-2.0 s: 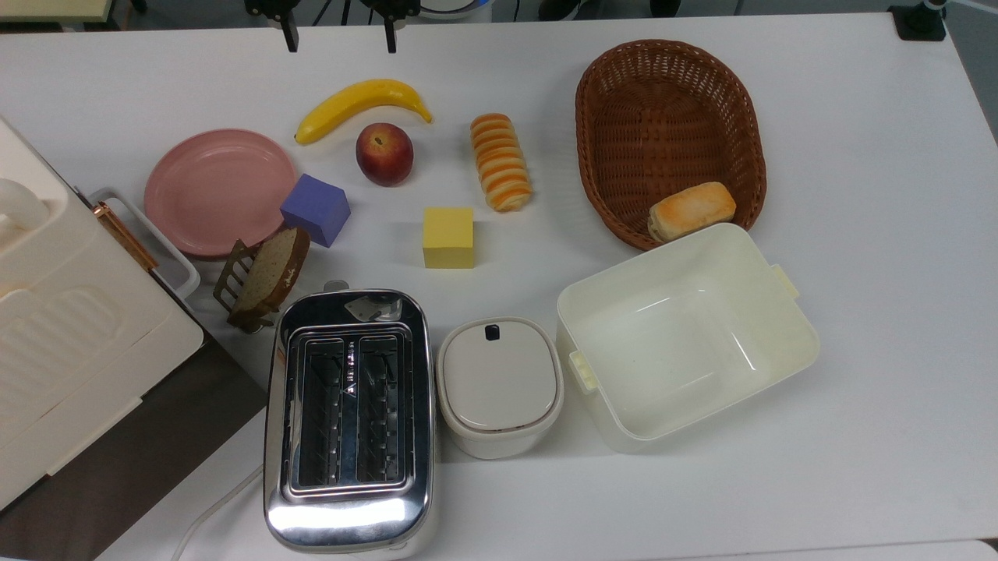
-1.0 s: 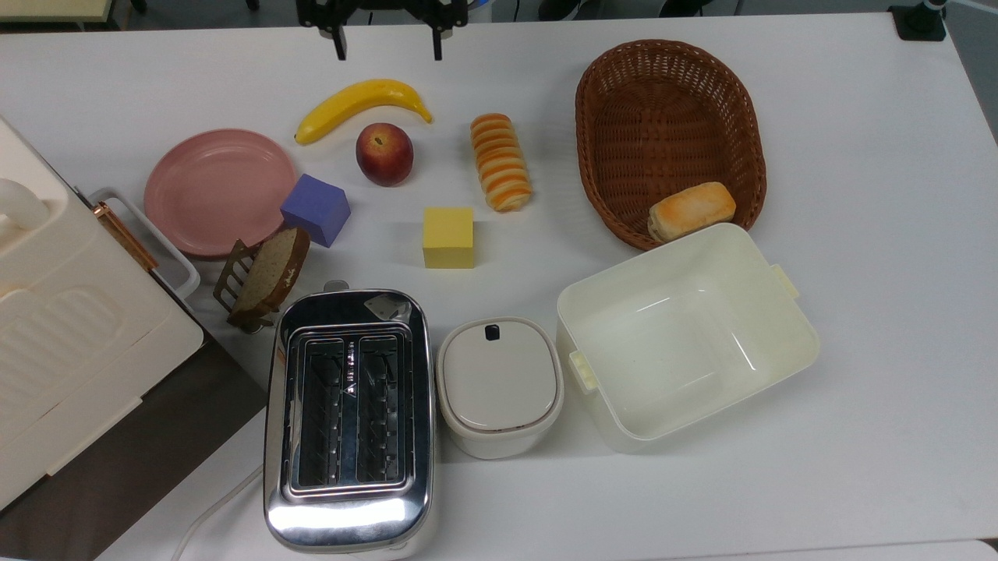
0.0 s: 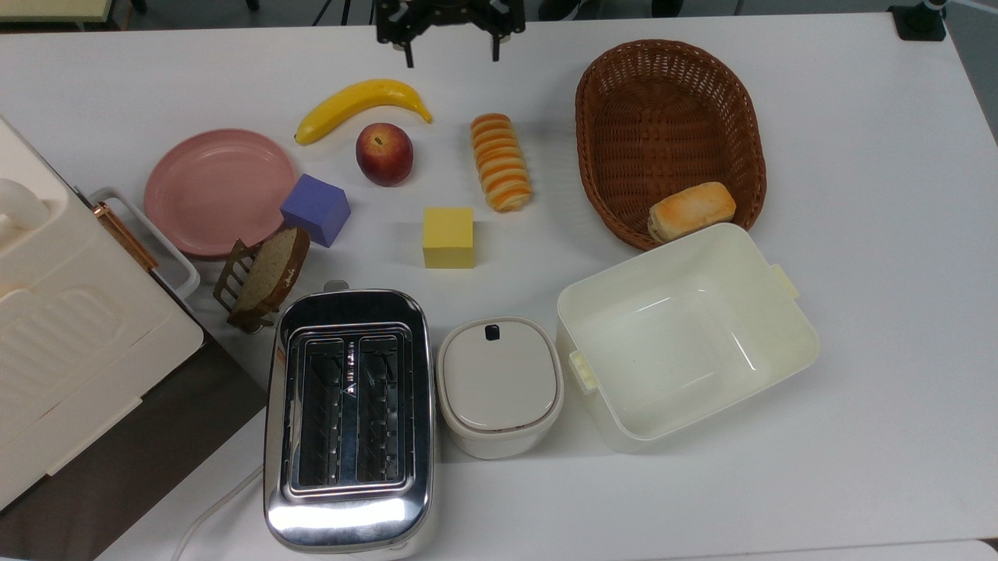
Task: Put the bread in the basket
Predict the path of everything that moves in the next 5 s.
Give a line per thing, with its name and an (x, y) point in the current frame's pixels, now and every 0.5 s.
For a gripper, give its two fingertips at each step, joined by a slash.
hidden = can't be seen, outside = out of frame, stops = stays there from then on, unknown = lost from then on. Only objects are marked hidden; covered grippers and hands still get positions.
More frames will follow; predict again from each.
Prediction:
gripper: (413, 62)/(490, 56) (440, 75)/(511, 67) (476, 109)/(543, 100) (479, 131)/(543, 123) (479, 145)/(542, 136) (480, 163)/(542, 154) (479, 169)/(542, 160) (471, 169)/(533, 161) (473, 170)/(535, 162) stops

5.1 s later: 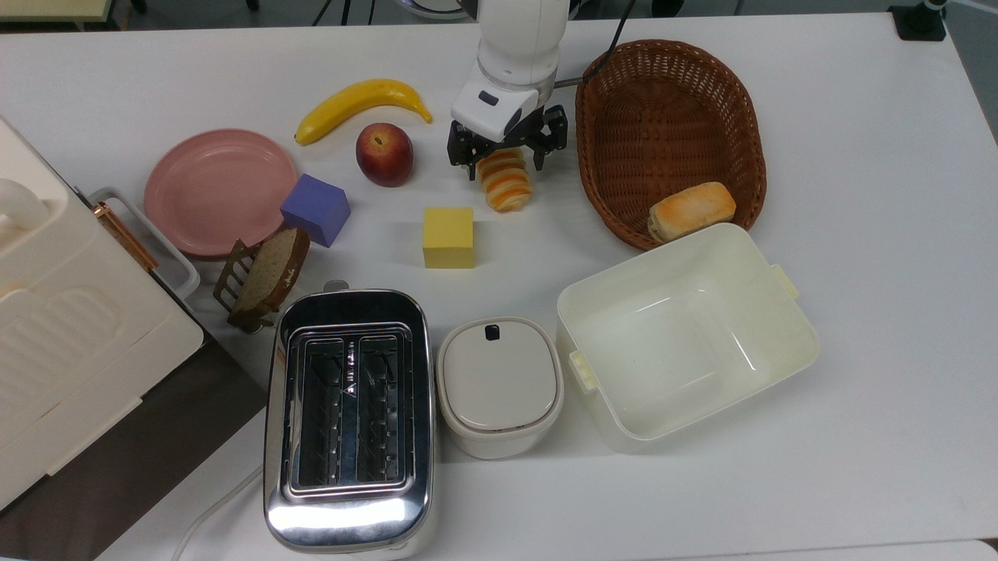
striped bread roll: (501, 162) (501, 162) (500, 164) (498, 164) (494, 142) (512, 134) (587, 95) (628, 72) (640, 85) (643, 151) (644, 154)
gripper: (475, 177)/(536, 168) (475, 178)/(535, 169) (482, 184)/(522, 178) (496, 187)/(510, 185) (492, 160)/(506, 159) (505, 159)/(516, 159) (592, 113)/(603, 112) (633, 90)/(642, 88) (639, 95)/(656, 91) (626, 92)/(682, 78) (511, 74)/(583, 80)

